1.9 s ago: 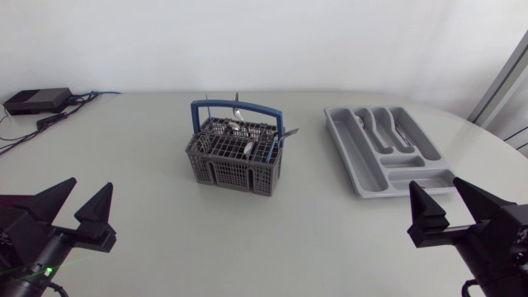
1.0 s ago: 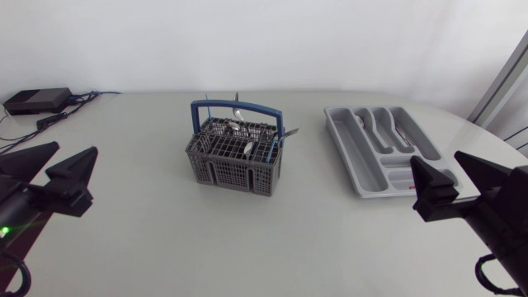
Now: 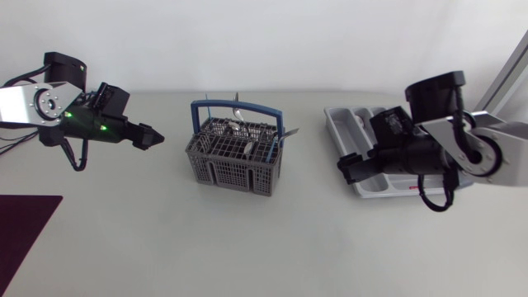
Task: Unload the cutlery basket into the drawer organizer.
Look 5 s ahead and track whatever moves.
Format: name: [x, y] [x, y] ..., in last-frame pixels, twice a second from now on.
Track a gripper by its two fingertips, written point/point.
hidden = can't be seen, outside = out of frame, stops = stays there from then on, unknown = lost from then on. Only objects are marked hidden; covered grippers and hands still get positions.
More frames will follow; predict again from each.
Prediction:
gray cutlery basket with blue handle: [236, 151] [236, 151] [240, 151] [246, 153] [247, 153] [247, 153] [249, 161] [251, 167] stops
blue straw: [268, 160] [268, 160] [274, 159] [283, 159] [285, 159] [285, 159] [289, 167] [293, 172] stops
white plastic utensil: [248, 158] [248, 158] [252, 158] [259, 160] [261, 160] [261, 160] [264, 169] [267, 175] stops
metal fork: [207, 154] [207, 154] [213, 155] [221, 160] [223, 161] [223, 161] [225, 171] [227, 177] stops
robot's left gripper: [148, 137]/[171, 146] [172, 137]/[187, 145] [190, 146]/[202, 156] [191, 151]/[203, 162] [192, 150]/[204, 162] [199, 154]/[204, 160] [199, 170]/[203, 177] [197, 177]/[201, 185] [185, 157]/[189, 167] [192, 162]/[197, 174] [194, 166]/[199, 178]
robot's right gripper: [335, 167]/[367, 156] [301, 160]/[324, 150] [290, 139]/[313, 136] [308, 145]/[325, 144] [312, 137]/[321, 139] [297, 137]/[299, 138] [294, 152]/[295, 153] [300, 156]/[306, 158] [333, 129]/[350, 129] [309, 143]/[327, 140] [294, 151]/[309, 146]

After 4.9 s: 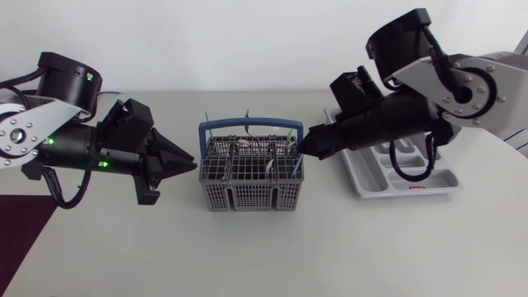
blue straw: [294, 173] [294, 173] [294, 172] [326, 114] [403, 130] [378, 160] [365, 155] [358, 163] stops
robot's left gripper: [194, 166]/[199, 178] [194, 167]/[199, 180] [194, 172]/[199, 184] [195, 172]/[199, 184] [207, 175]/[212, 190] [205, 172]/[210, 188] [205, 172]/[209, 187] [205, 172]/[210, 187] [204, 178]/[209, 194] [201, 178]/[206, 193] [200, 178]/[205, 194]
robot's right gripper: [297, 151]/[311, 147] [296, 158]/[303, 156] [295, 152]/[296, 152] [332, 80]/[333, 80] [422, 100]/[422, 100] [385, 136]/[385, 136] [359, 128]/[360, 128] [349, 123]/[361, 123] [341, 88]/[368, 89] [313, 116]/[356, 115] [285, 125]/[329, 130]

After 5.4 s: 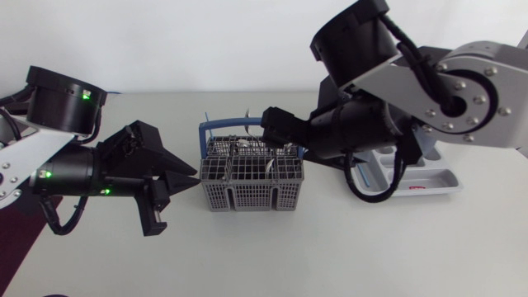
white plastic utensil: [268, 176] [268, 176] [268, 176] [267, 174] [266, 168] [270, 158] [321, 147] [419, 158] [429, 173] hidden hidden
robot's right gripper: [264, 144]/[305, 160] [258, 152]/[287, 166] [263, 157]/[280, 167] [260, 158]/[271, 164] [267, 157]/[268, 158] [272, 135]/[273, 135] [311, 110]/[312, 111] [431, 140]/[432, 140] [426, 153]/[426, 153] [417, 164]/[418, 164] [395, 163]/[428, 160]

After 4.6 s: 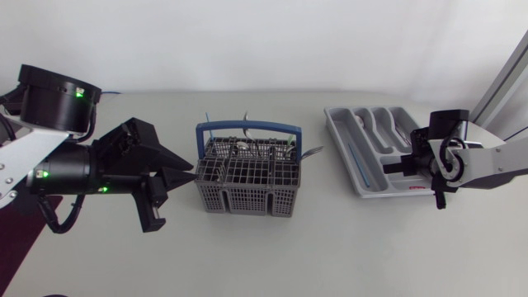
metal fork: [220, 179] [220, 179] [220, 179] [220, 179] hidden hidden hidden hidden [219, 172] [212, 167] [207, 164]
robot's left gripper: [193, 175]/[199, 191] [196, 177]/[201, 194] [204, 174]/[212, 197] [206, 165]/[217, 189] [215, 172]/[227, 193] [218, 171]/[233, 190] [218, 166]/[233, 186] [214, 165]/[230, 187] [222, 171]/[228, 181] [215, 166]/[221, 178] [208, 165]/[213, 178]
robot's right gripper: [409, 165]/[415, 164] [389, 155]/[425, 156] [349, 145]/[384, 153] [320, 138]/[349, 131] [311, 156]/[341, 146] [311, 167]/[340, 156] [309, 171]/[338, 159] [303, 174]/[332, 160] [303, 178]/[332, 164] [301, 180]/[330, 166] [275, 202]/[302, 174]

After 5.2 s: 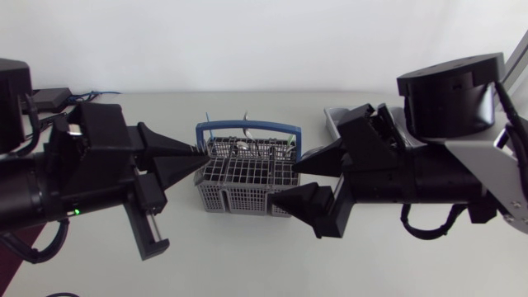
metal fork: [206, 163] [218, 164] [253, 266] [254, 271] [254, 271] [254, 271] hidden hidden [270, 269] [288, 259] [306, 249]
robot's left gripper: [209, 162]/[214, 175] [228, 147]/[233, 158] [234, 126]/[241, 136] [222, 184]/[220, 229] [246, 249]/[209, 283] [267, 266]/[224, 279] [270, 277]/[228, 283] [266, 288]/[225, 292] [286, 270]/[251, 289] [306, 268]/[303, 275] [315, 251]/[317, 258]
robot's right gripper: [266, 201]/[293, 169] [263, 201]/[287, 161] [267, 216]/[290, 174] [299, 236]/[316, 189] [320, 227]/[335, 191] [334, 214]/[346, 186] [338, 215]/[349, 187] [341, 216]/[353, 188] [348, 216]/[359, 188] [378, 204]/[394, 182] [386, 204]/[403, 181]

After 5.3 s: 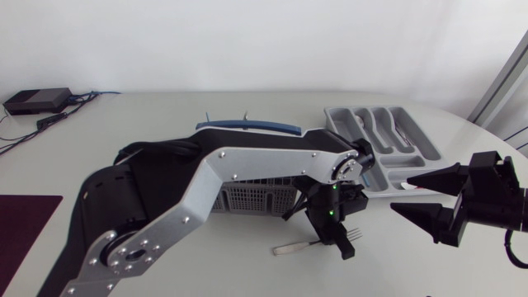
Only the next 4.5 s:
metal fork: [317, 243] [317, 243] [317, 243] [313, 238] [310, 233] [306, 229] [306, 229] [306, 229] [306, 229] hidden
robot's left gripper: [322, 245]/[326, 251] [319, 232]/[323, 238] [299, 234]/[300, 256] [289, 225]/[285, 246] [285, 232]/[280, 253] [296, 245]/[290, 268] [292, 227]/[286, 248] [301, 187]/[294, 223] [260, 208]/[253, 243] [249, 210]/[240, 242]
robot's right gripper: [388, 207]/[406, 182] [380, 232]/[397, 202] [366, 254]/[381, 218] [354, 253]/[367, 221] [344, 243]/[357, 214] [330, 220]/[345, 194] [344, 228]/[361, 197] [335, 245]/[350, 208] [285, 234]/[304, 204] [270, 249]/[290, 223]

